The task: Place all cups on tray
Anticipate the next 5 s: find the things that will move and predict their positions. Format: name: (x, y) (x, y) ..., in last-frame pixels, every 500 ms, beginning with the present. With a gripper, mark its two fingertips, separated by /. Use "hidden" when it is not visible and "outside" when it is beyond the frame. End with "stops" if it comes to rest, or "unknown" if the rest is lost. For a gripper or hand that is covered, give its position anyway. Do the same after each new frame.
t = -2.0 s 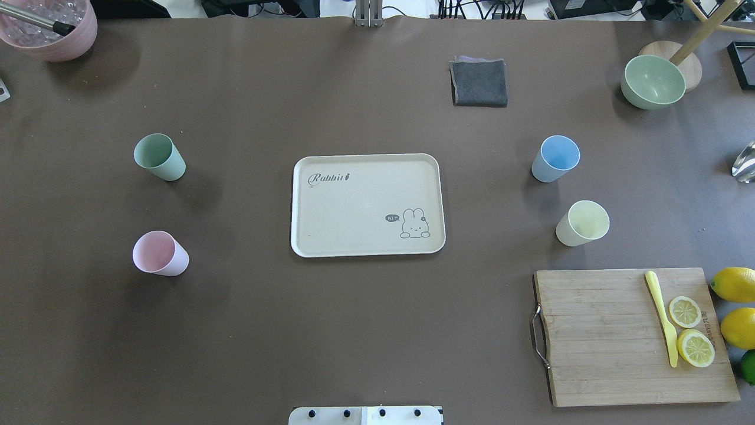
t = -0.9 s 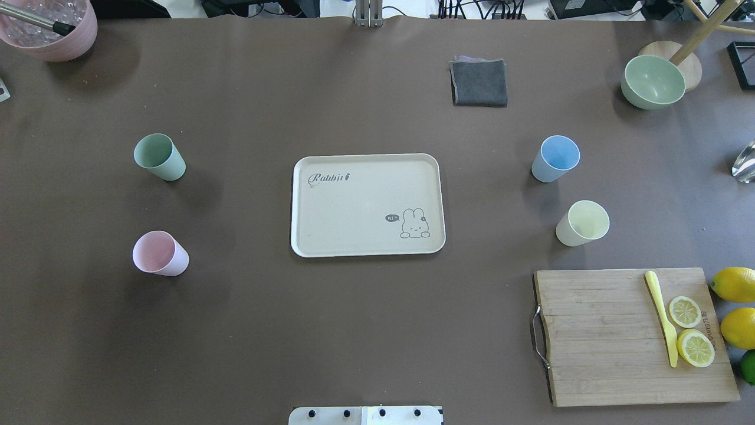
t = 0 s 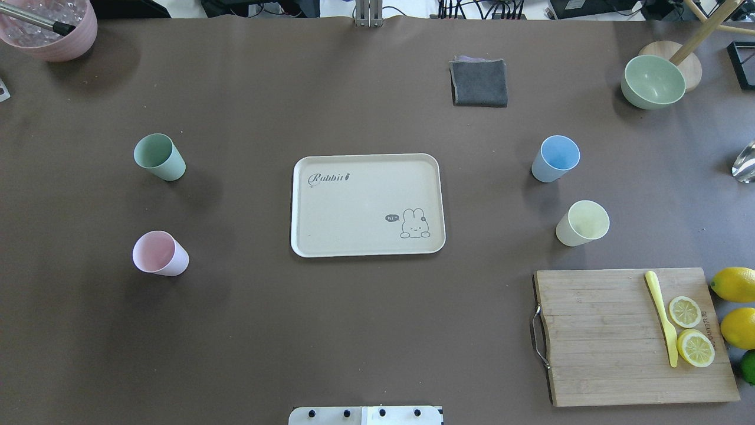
pale yellow cup: (583, 223) (583, 223) (583, 223) (583, 223) (583, 223) (583, 223) (583, 223) (583, 223) (582, 223) (575, 213) (562, 193)
robot's left gripper: outside outside outside outside outside outside outside outside outside outside outside/(36, 130)
robot's right gripper: outside outside outside (695, 144)/(744, 148) (626, 172)/(674, 176) (601, 197)/(647, 201) (594, 210)/(639, 213) (586, 222)/(629, 224) (596, 226)/(606, 226) (592, 217)/(593, 217) (580, 195)/(582, 195)

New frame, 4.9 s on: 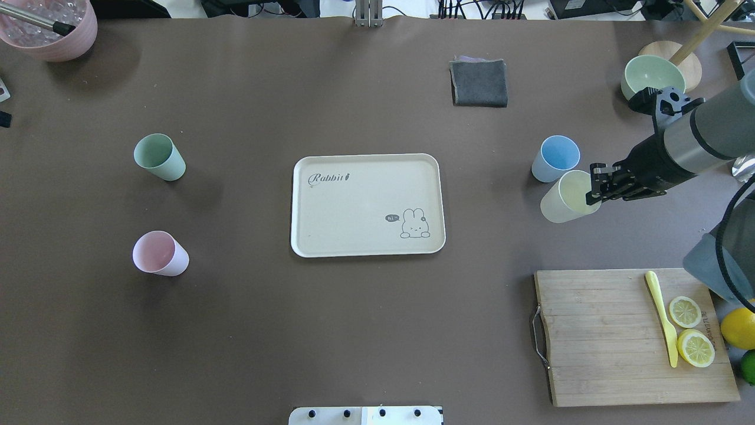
pale yellow cup: (570, 196) (536, 182) (493, 186) (446, 196) (424, 209) (408, 220) stops
pink cup: (160, 254) (160, 254) (160, 254) (160, 254) (160, 254) (160, 254) (160, 254) (160, 254) (162, 255) (164, 257) (189, 247)
robot's left gripper: outside/(8, 122) (60, 166)/(105, 167) (93, 205)/(137, 207) (95, 212)/(139, 214) (94, 211)/(139, 214) (94, 209)/(139, 212) (96, 210)/(141, 213) (107, 233)/(151, 238) (111, 248)/(147, 253) (126, 256)/(154, 259) (156, 253)/(158, 253)
robot's right gripper: (587, 200)/(589, 200) (555, 186)/(556, 186) (513, 191)/(514, 192) (463, 202)/(465, 202) (438, 212)/(440, 213) (426, 223)/(427, 224) (415, 212)/(436, 218) (410, 184)/(455, 200) (417, 173)/(462, 190) (423, 169)/(468, 187) (444, 157)/(490, 174)

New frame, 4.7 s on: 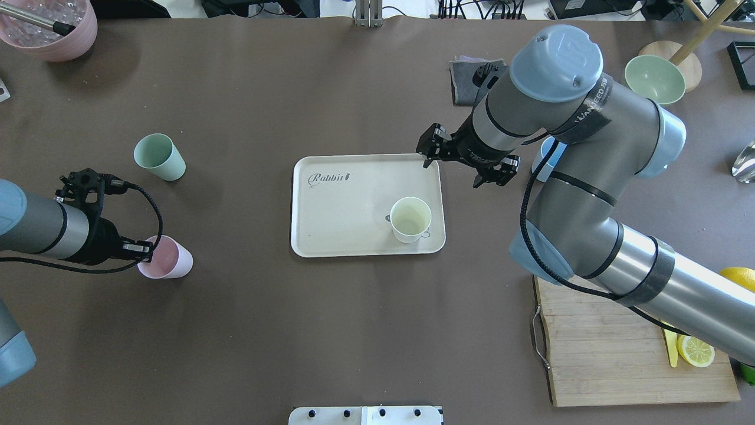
pink cup: (165, 257) (211, 237) (258, 216) (299, 213) (320, 225) (322, 223) (322, 221) stops
robot's left gripper: (146, 256)/(152, 257) (171, 243)/(172, 243) (233, 216)/(234, 216) (281, 217)/(283, 217) (303, 229)/(304, 228) (308, 222)/(309, 222) (307, 219)/(308, 219) (290, 217)/(324, 216) (285, 215)/(331, 213) (284, 212)/(330, 210) (283, 209)/(329, 206)
robot's right gripper: (428, 164)/(474, 181) (472, 152)/(519, 166) (536, 134)/(583, 143) (583, 117)/(629, 120) (597, 117)/(642, 120) (600, 120)/(645, 123) (598, 129)/(643, 132) (574, 140)/(618, 144) (563, 149)/(605, 151) (564, 155)/(581, 156) (566, 160)/(567, 160)

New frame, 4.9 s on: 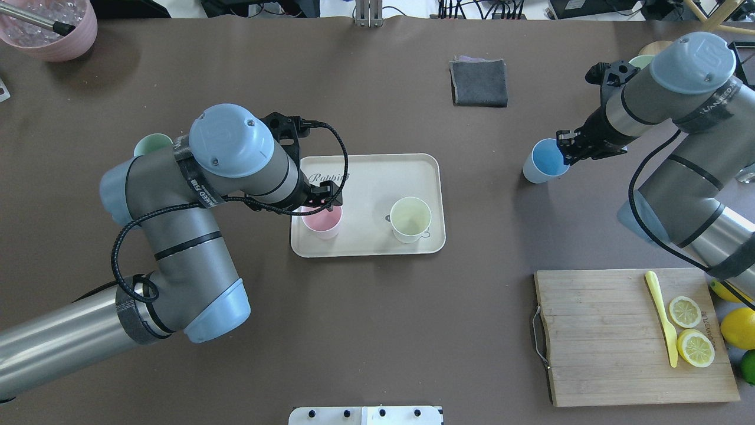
blue cup: (547, 161) (521, 150) (495, 140) (456, 148) (413, 161) (411, 163) (412, 165) stops
robot's left gripper: (283, 209)/(329, 207) (281, 207)/(328, 205) (238, 161)/(285, 166) (133, 69)/(182, 78) (80, 79)/(129, 87) (96, 108)/(141, 116) (107, 139)/(150, 146) (104, 149)/(145, 155) (115, 149)/(155, 154) (121, 150)/(162, 153) (126, 152)/(160, 154)
robot's right gripper: (566, 160)/(567, 160) (562, 148)/(563, 148) (519, 137)/(520, 137) (460, 150)/(461, 151) (431, 163)/(432, 163) (427, 167)/(428, 167) (429, 168)/(430, 169) (431, 167)/(432, 168) (434, 168)/(436, 169) (434, 169)/(436, 170) (417, 157)/(453, 168)

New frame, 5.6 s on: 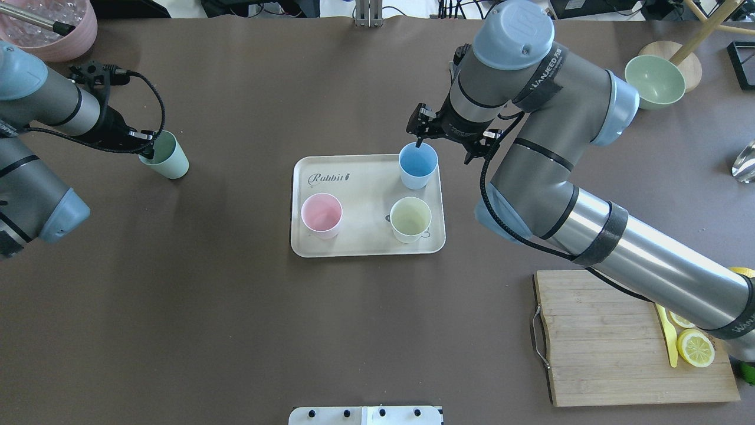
green cup: (164, 155) (179, 136) (204, 120) (268, 151) (319, 175) stops
robot's left gripper: (149, 154)/(153, 154) (165, 137)/(166, 137) (206, 123)/(207, 123) (286, 171)/(287, 171) (306, 178)/(308, 178) (305, 172)/(306, 172) (298, 170)/(312, 170) (260, 141)/(304, 136) (134, 91)/(184, 95) outside/(43, 95) outside
robot's right gripper: (421, 143)/(465, 158) (436, 126)/(481, 144) (468, 123)/(516, 141) (505, 122)/(555, 137) (514, 124)/(564, 138) (514, 125)/(564, 138) (515, 125)/(565, 138) (547, 136)/(598, 146) (631, 164)/(684, 167) (743, 169)/outside outside

